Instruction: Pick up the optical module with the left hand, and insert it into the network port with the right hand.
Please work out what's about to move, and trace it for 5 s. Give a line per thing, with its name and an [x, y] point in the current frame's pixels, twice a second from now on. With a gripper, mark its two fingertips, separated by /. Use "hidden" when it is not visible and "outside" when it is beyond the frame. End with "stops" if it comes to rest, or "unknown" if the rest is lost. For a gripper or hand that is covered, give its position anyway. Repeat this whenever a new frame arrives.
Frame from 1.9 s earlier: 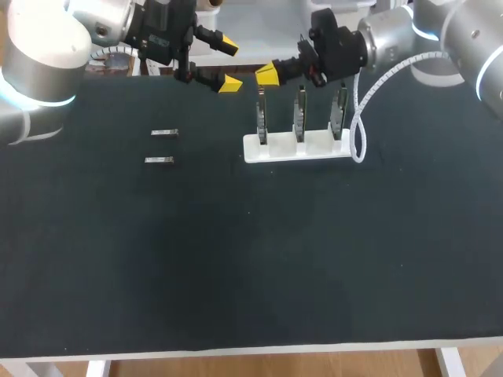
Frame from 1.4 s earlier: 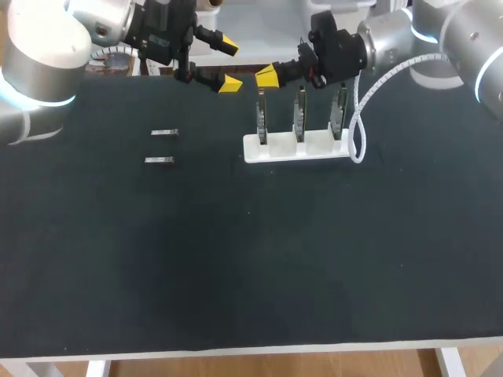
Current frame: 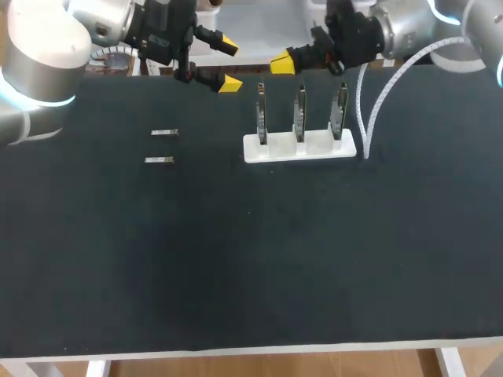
robot's right gripper: [272, 66]/[272, 66] [307, 66]/[307, 66] [319, 66]/[315, 60] [325, 76]/[310, 52] [333, 81]/[315, 56] [348, 84]/[330, 58] [356, 89]/[337, 62] [352, 95]/[336, 68] [351, 97]/[339, 67] [362, 77]/[358, 47] [347, 75]/[337, 47]

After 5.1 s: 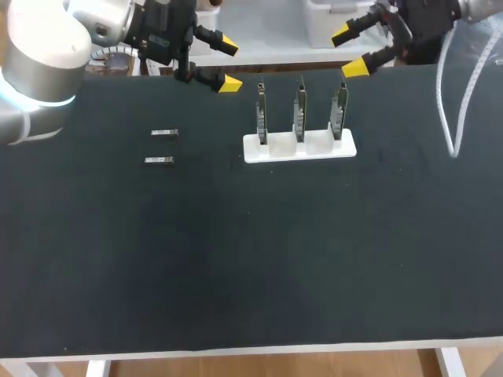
robot's right gripper: [344, 71]/[333, 43] [354, 74]/[335, 52] [355, 94]/[331, 71] [356, 96]/[333, 69] [358, 98]/[337, 68] [350, 99]/[335, 67] [343, 95]/[335, 61] [343, 92]/[335, 59] [337, 91]/[327, 60] stops

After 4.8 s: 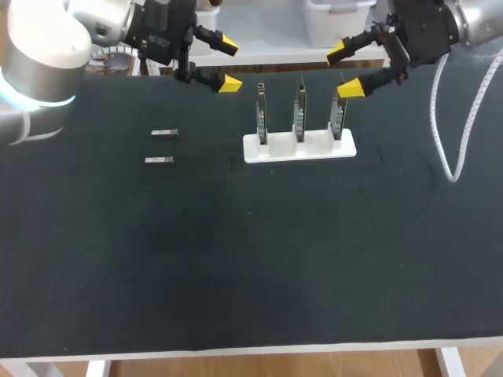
robot's left gripper: [236, 53]/[238, 85] [241, 44]/[244, 78] [223, 42]/[225, 74] [166, 72]/[164, 105] [153, 89]/[151, 123] [153, 89]/[151, 124] [153, 89]/[151, 124] [143, 102]/[139, 135] [165, 107]/[161, 141] [163, 99]/[159, 134] [160, 96]/[154, 126]

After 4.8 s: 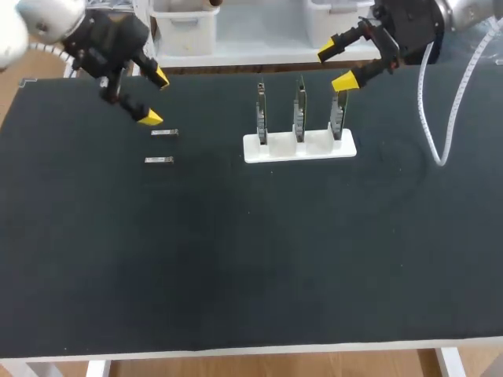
robot's left gripper: [164, 87]/[158, 120] [157, 104]/[152, 133] [152, 124]/[148, 154] [156, 121]/[150, 154] [153, 131]/[150, 163] [137, 134]/[138, 165] [149, 137]/[147, 167] [152, 134]/[149, 164] [153, 134]/[150, 164] [148, 141]/[147, 170] [156, 140]/[152, 169]

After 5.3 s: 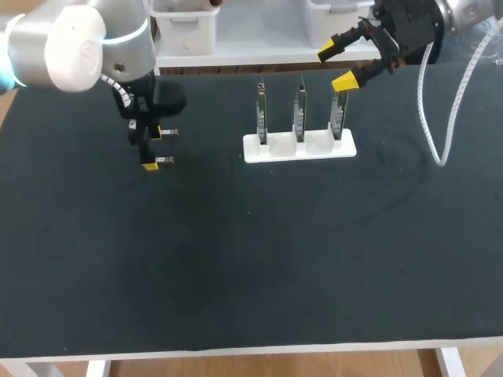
silver optical module: [159, 160] [159, 160] [159, 160] [159, 160] [159, 160] [159, 160] [159, 160] [159, 160] [160, 158] [164, 152] [167, 146]
robot's left gripper: [156, 139]/[153, 167] [158, 140]/[154, 169] [153, 142]/[150, 170] [151, 145]/[148, 173] [152, 145]/[148, 172] [152, 144]/[148, 172] [150, 145]/[146, 172] [150, 146]/[147, 173] [150, 146]/[146, 173] [149, 156]/[148, 163] [153, 150]/[153, 154]

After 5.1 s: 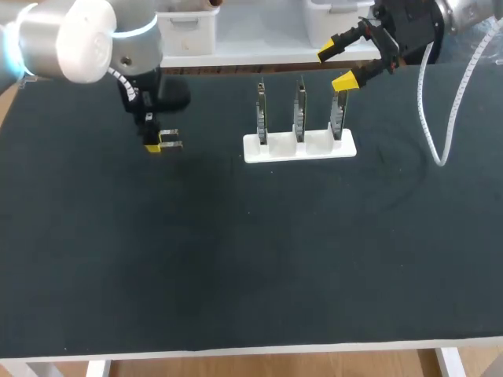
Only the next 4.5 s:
silver optical module: [168, 145] [172, 135] [176, 132] [190, 114] [204, 102] [210, 101] [213, 96] [222, 72] [235, 66] [240, 71]
robot's left gripper: [156, 146]/[155, 150] [161, 133]/[160, 138] [161, 135]/[160, 139] [173, 114]/[172, 118] [195, 101]/[194, 106] [199, 102]/[198, 107] [199, 102]/[198, 107] [205, 73]/[204, 78] [228, 71]/[228, 76] [229, 76]/[229, 81]

